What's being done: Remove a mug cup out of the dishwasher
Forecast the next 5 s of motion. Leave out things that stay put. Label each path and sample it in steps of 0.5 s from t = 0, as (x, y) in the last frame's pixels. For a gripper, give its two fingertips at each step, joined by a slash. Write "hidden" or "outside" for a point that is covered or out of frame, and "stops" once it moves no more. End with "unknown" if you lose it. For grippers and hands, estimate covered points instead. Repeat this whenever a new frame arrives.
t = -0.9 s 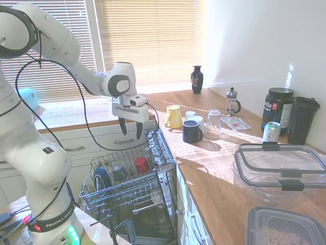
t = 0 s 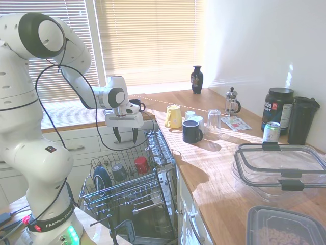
red mug: (142, 165) (142, 165) (142, 165) (142, 165) (142, 165) (142, 165) (142, 165) (142, 165) (142, 165) (142, 163) (141, 156)
gripper: (135, 142)/(122, 141) (138, 148)/(125, 149) (144, 157)/(131, 160) (145, 161)/(132, 165) (146, 164)/(135, 170) (148, 165)/(137, 171) (146, 167)/(135, 172) (145, 166)/(136, 170) (144, 167)/(139, 169) (143, 168)/(142, 168) (140, 160)/(140, 160)

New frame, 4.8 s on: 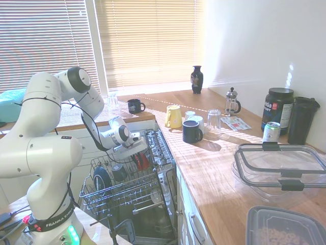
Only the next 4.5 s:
red mug: (142, 162) (139, 147) (136, 132) (138, 118) (155, 114) (165, 115) (171, 119) (176, 122) stops
yellow mug: (174, 117) (174, 117) (174, 117) (174, 117) (176, 117) (179, 116) (182, 115) stops
small pale blue cup: (190, 119) (190, 119) (190, 119) (190, 119) (192, 119) (195, 119) (197, 119) stops
gripper: (142, 164)/(141, 164) (140, 154)/(140, 154) (131, 138)/(130, 138) (136, 121)/(136, 121) (154, 117)/(153, 117) (166, 118)/(165, 118) (168, 123)/(167, 123) (174, 125)/(173, 125) (177, 125)/(176, 125) (177, 121)/(172, 121)

